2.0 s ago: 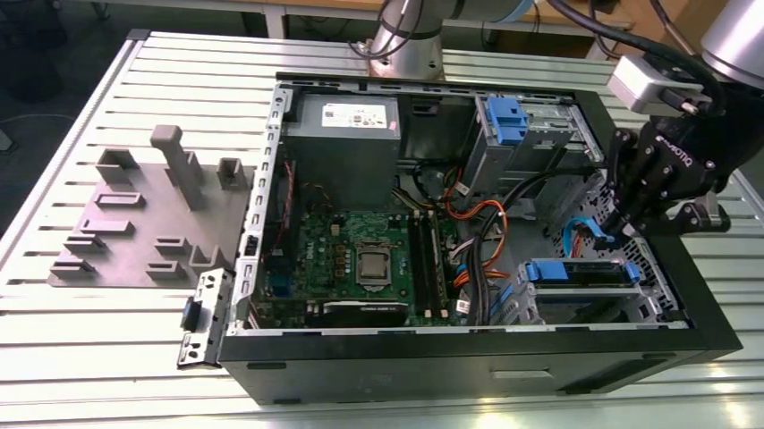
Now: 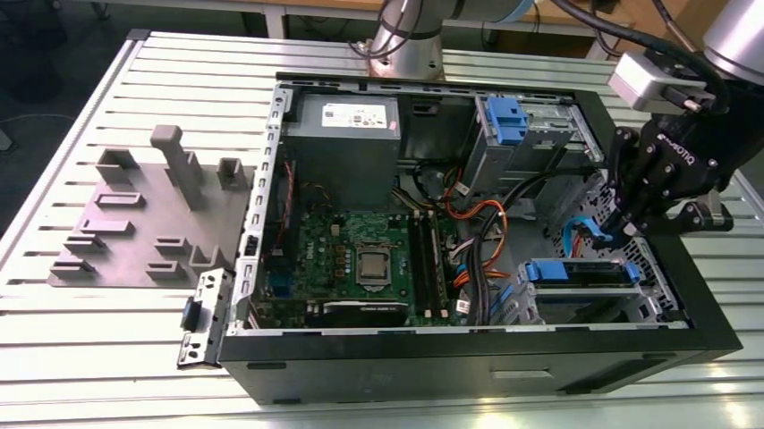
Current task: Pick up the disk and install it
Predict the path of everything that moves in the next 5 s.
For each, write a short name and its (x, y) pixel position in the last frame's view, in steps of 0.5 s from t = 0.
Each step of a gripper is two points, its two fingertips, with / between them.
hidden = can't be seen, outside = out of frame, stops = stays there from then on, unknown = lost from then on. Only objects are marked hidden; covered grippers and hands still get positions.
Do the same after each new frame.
black robot gripper: (600, 228)/(608, 238) (602, 230)/(609, 241) (603, 235)/(610, 245) (604, 246)/(611, 255) (603, 251)/(610, 260) (602, 254)/(609, 264) stops

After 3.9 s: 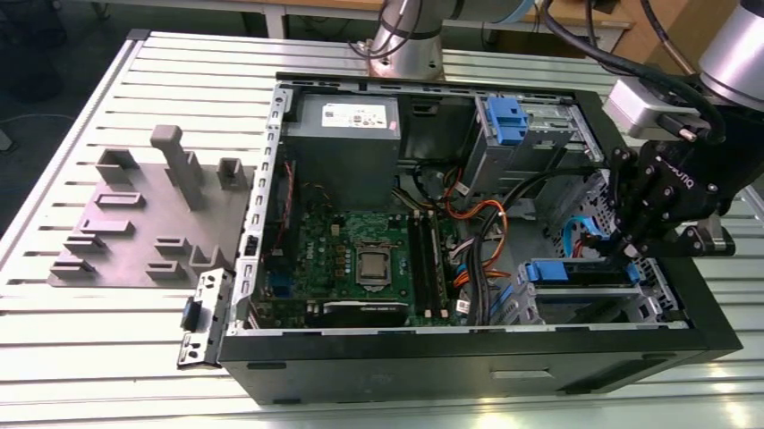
black robot gripper: (600, 256)/(608, 266) (599, 256)/(606, 266) (598, 257)/(605, 267) (595, 257)/(602, 267) (592, 256)/(599, 266) (591, 256)/(598, 266) (589, 256)/(596, 266) stops

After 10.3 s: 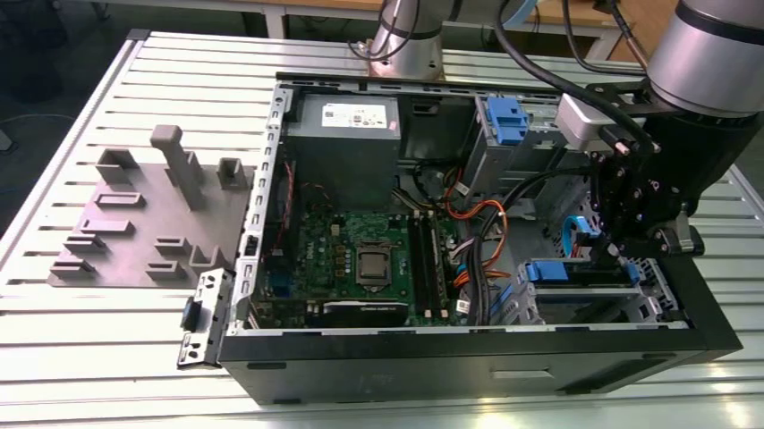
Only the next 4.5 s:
black robot gripper: (590, 254)/(596, 263) (592, 252)/(598, 261) (594, 249)/(600, 259) (597, 247)/(603, 256) (600, 244)/(606, 254) (601, 242)/(609, 251) (600, 240)/(607, 250) stops

